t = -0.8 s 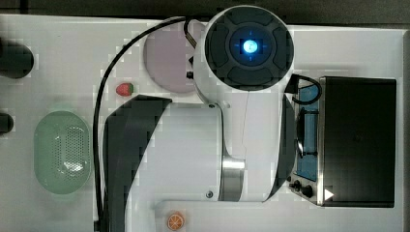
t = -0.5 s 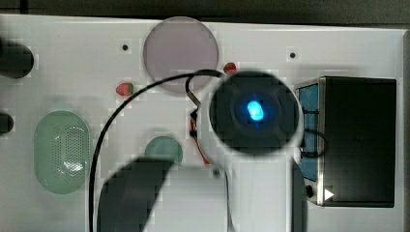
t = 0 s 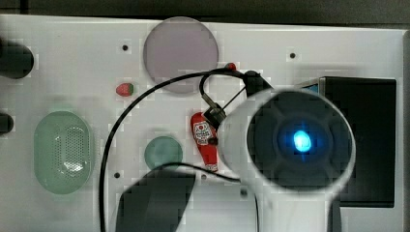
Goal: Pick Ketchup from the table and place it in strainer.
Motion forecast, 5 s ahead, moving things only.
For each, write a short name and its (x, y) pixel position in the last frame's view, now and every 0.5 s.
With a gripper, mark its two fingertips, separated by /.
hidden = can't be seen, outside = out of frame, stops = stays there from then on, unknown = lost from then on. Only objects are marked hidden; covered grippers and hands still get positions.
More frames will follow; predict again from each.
red ketchup bottle: (204, 140) hidden hidden hidden hidden hidden hidden (187, 117) (135, 130) (81, 144) (64, 151)
gripper: (252, 158)/(220, 125) (240, 150)/(208, 133) (231, 142)/(200, 139) (223, 128)/(194, 129) (220, 139)/(194, 142) (215, 144)/(195, 147) (216, 135)/(197, 137) (201, 130)/(176, 134) (121, 129)/(94, 132) (65, 151)/(40, 152) (81, 157)/(51, 153)

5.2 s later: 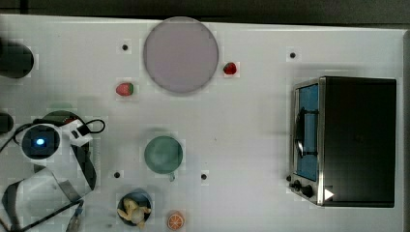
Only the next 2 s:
gripper: (81, 156)/(51, 151) (69, 156)/(32, 147) (94, 147)/(51, 128) (194, 128)/(162, 96) (264, 136)/(239, 98)

